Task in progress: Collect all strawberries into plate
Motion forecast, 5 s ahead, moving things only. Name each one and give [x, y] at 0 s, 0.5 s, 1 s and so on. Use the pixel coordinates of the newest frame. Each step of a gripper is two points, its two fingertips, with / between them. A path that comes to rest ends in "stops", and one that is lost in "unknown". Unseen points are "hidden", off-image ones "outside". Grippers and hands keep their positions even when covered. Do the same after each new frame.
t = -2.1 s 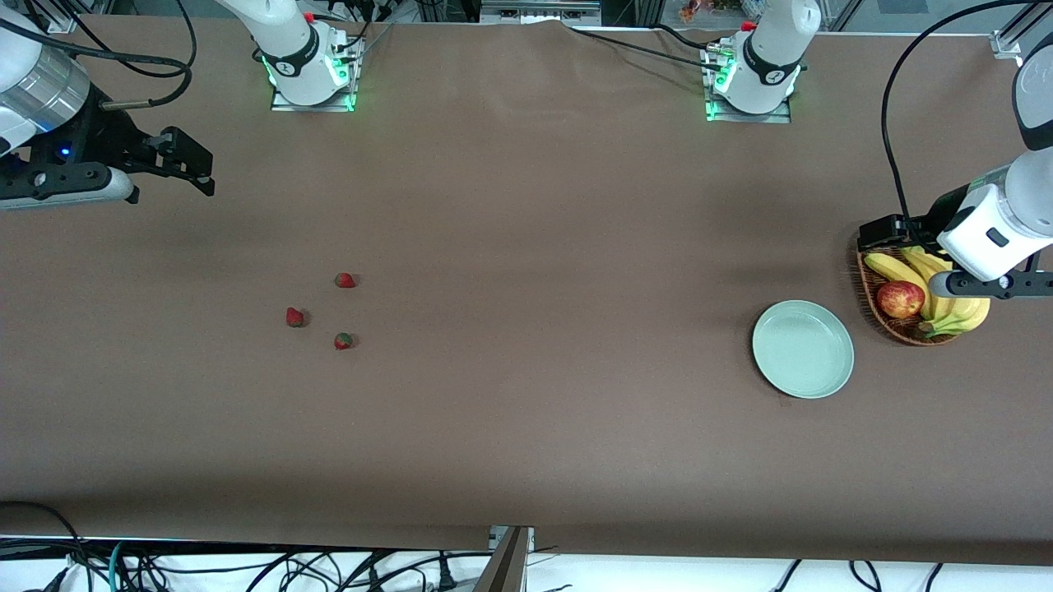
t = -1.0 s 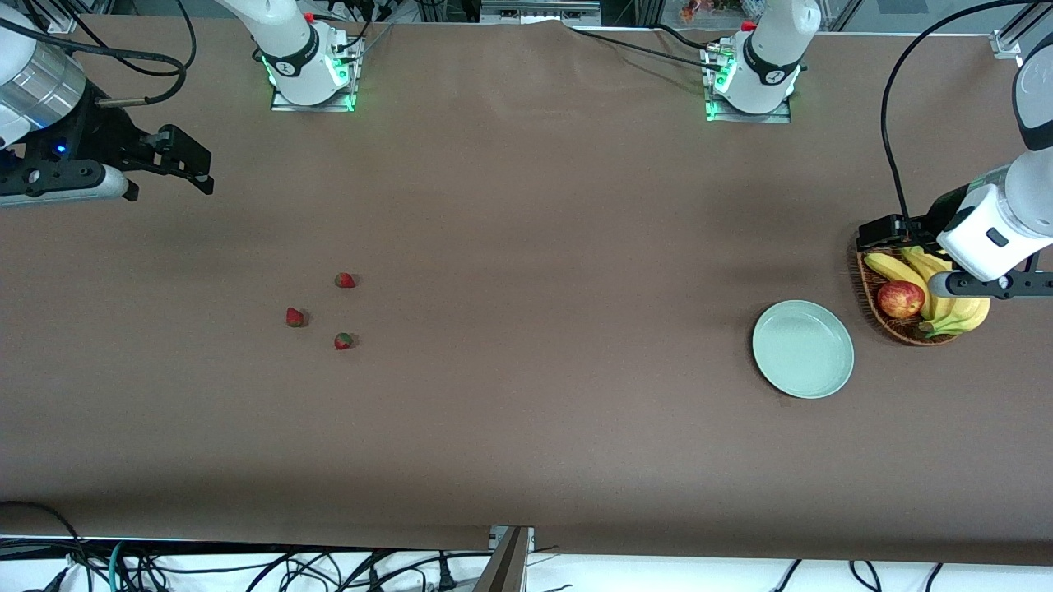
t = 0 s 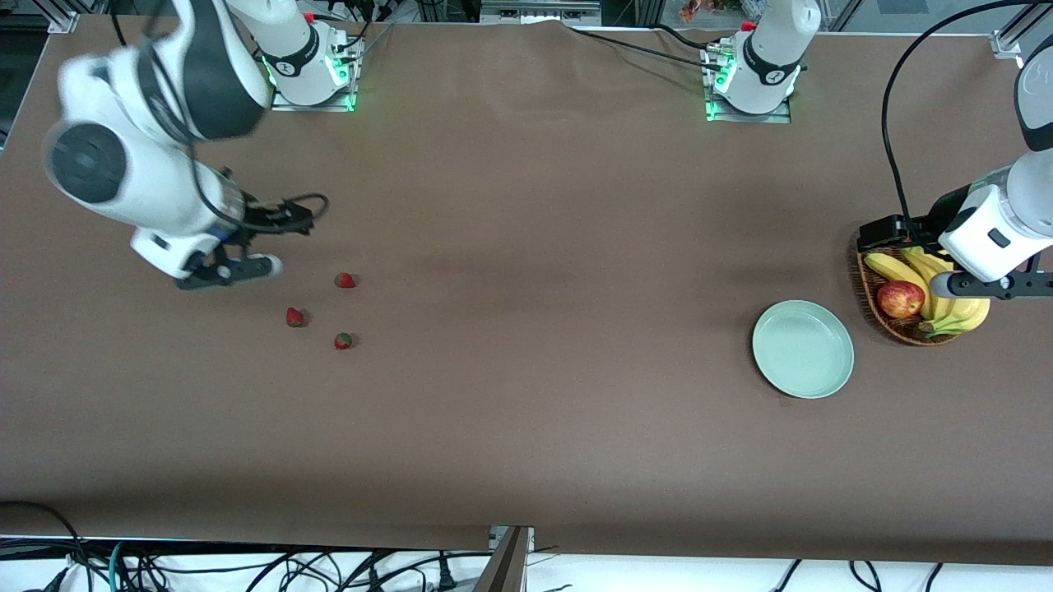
red strawberry: [345, 281] [345, 281] [345, 281] hidden hidden hidden hidden hidden hidden [627, 288] [627, 288]
robot's left gripper: [860, 246]/[921, 246] [860, 247]/[921, 247] [860, 248]/[920, 248] [859, 248]/[919, 248] [859, 248]/[919, 248] [859, 248]/[919, 248] [858, 254]/[918, 254] [830, 278]/[885, 279] [780, 328]/[827, 328] [724, 323]/[769, 325] [656, 307]/[700, 309]
robot's right gripper: [246, 238]/[300, 229] [302, 275]/[346, 269] [316, 284]/[356, 279] [332, 285]/[356, 282] [366, 295]/[382, 294] [478, 290]/[493, 293] [568, 297]/[582, 303] [641, 255]/[653, 261] [642, 255]/[659, 265] [597, 273]/[635, 291] [500, 315]/[545, 320]

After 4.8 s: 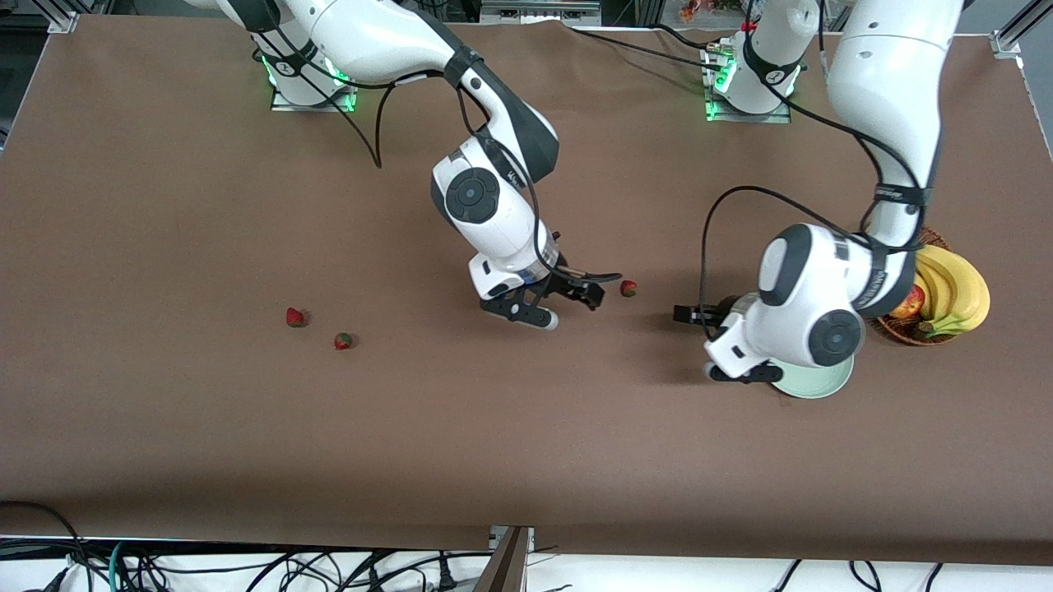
red strawberry: [342, 340] [342, 340] hidden [342, 340] [371, 335] [416, 326] [462, 316] [538, 300] [604, 285] hidden [609, 250]
robot's left gripper: [679, 311]/[723, 313] [636, 305]/[678, 305] [600, 289]/[641, 285] [609, 285]/[641, 282] [609, 290]/[639, 287] [616, 290]/[632, 288] [619, 293]/[633, 291] [714, 324]/[729, 324] [782, 339]/[796, 340] [774, 341]/[802, 346] [701, 327]/[744, 330]
robot's right gripper: [548, 295]/[592, 306] [438, 337]/[484, 334] [331, 356]/[374, 344] [317, 343]/[353, 332] [335, 336]/[347, 333] [354, 340]/[365, 337] [432, 320]/[443, 320] [545, 296]/[556, 298] [610, 269]/[629, 274] [568, 287]/[606, 296] [454, 307]/[499, 306]

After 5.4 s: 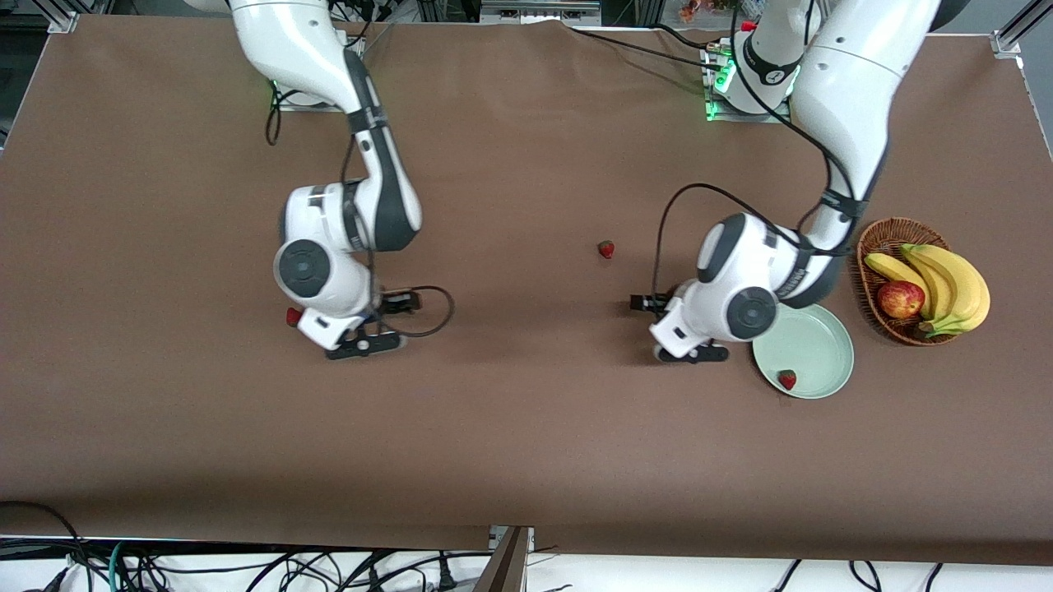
red strawberry: [296, 317] [296, 317] [296, 317] hidden hidden hidden hidden hidden hidden [656, 374] [656, 370]
robot's left gripper: [637, 300]/[680, 300] [609, 267]/[650, 263] [598, 253]/[638, 248] [593, 247]/[623, 243] [601, 246]/[614, 245] [634, 274]/[648, 272] [752, 321]/[767, 321] [775, 329]/[789, 331] [768, 344]/[806, 348] [720, 334]/[760, 336] [660, 350]/[702, 348]
robot's right gripper: [363, 318]/[406, 310] [287, 320]/[329, 306] [262, 322]/[297, 309] [285, 321]/[312, 311] [293, 320]/[307, 314] [314, 323]/[328, 318] [399, 305]/[413, 304] [518, 292]/[530, 297] [611, 292]/[626, 309] [591, 295]/[618, 318] [500, 309]/[542, 322]

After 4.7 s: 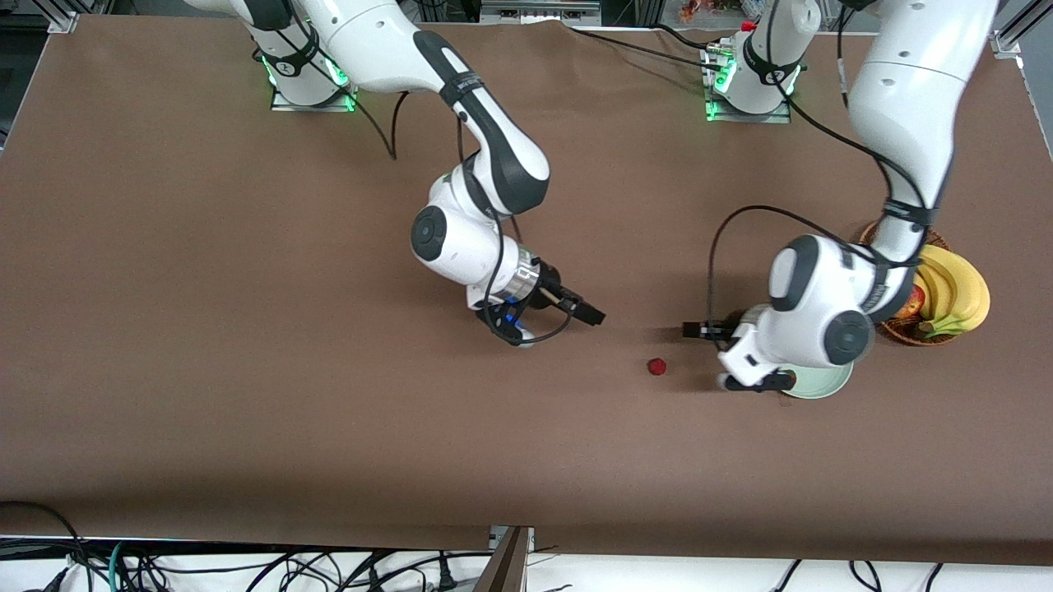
red strawberry: [656, 367] [655, 371] [655, 373] [655, 373] [654, 375] [694, 369] [768, 356] [798, 351] stops
robot's left gripper: [684, 329]/[725, 329] [656, 358]/[697, 355] [638, 370]/[679, 367] [644, 373]/[674, 371] [643, 370]/[657, 369] [679, 381]/[694, 380] [799, 371]/[814, 373] [797, 345]/[820, 351] [810, 353]/[855, 365] [847, 343]/[901, 360] [892, 264]/[959, 279]
robot's right gripper: [566, 298]/[598, 319] [468, 316]/[511, 328] [380, 304]/[431, 310] [286, 252]/[347, 250] [199, 225]/[261, 217] [159, 198]/[221, 187] [155, 202]/[219, 189] [146, 206]/[212, 193] [131, 210]/[198, 199] stops

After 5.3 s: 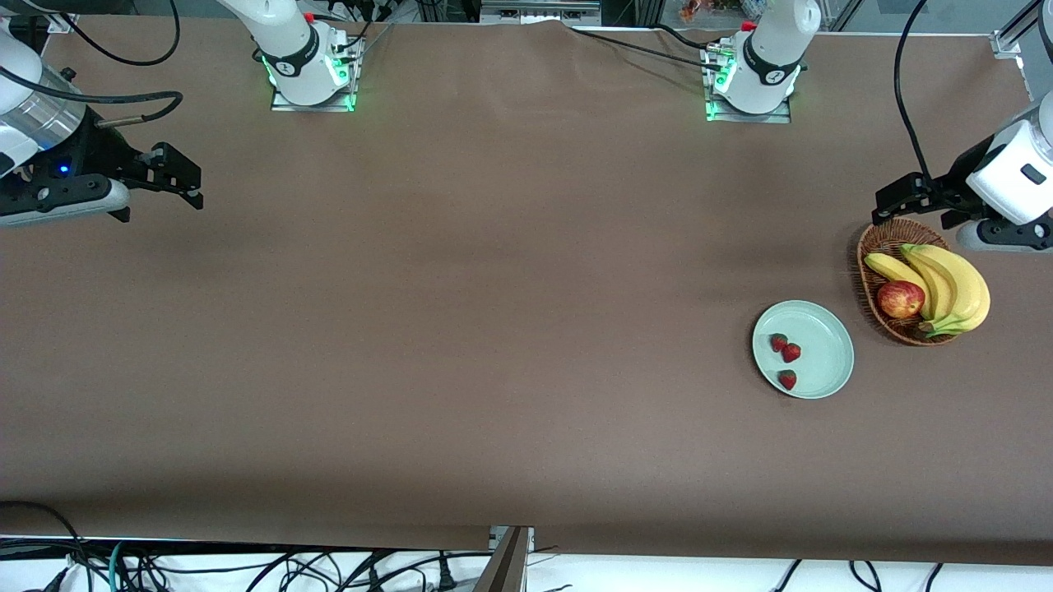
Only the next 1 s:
robot's left gripper: [875, 219]/[939, 222] [845, 209]/[907, 214] [857, 217]/[919, 220]

